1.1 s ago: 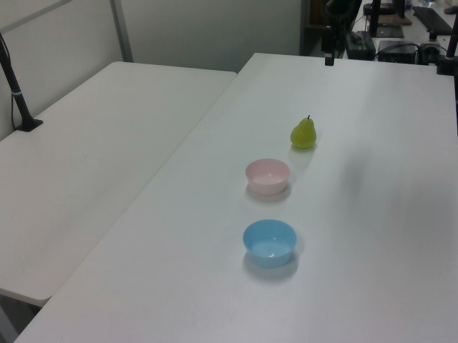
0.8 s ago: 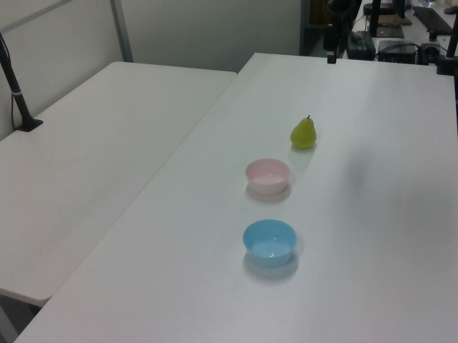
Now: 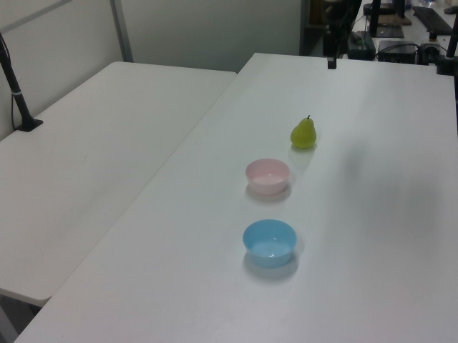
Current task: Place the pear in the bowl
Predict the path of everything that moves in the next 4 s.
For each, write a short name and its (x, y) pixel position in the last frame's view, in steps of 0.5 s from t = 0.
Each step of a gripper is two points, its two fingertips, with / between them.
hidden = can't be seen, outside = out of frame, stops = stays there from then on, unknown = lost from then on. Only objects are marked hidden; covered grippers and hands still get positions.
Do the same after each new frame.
green pear: (303, 134) (303, 134) (303, 133) (303, 128) (291, 113) (274, 132) (268, 154) (266, 171) (266, 172)
gripper: (343, 55)/(332, 69) (323, 90)/(315, 106) (303, 125)/(298, 143) (303, 129)/(299, 143) (293, 109)/(286, 122) (275, 131)/(267, 145) (269, 151)/(261, 167) (269, 156)/(259, 176) (275, 120)/(263, 137)

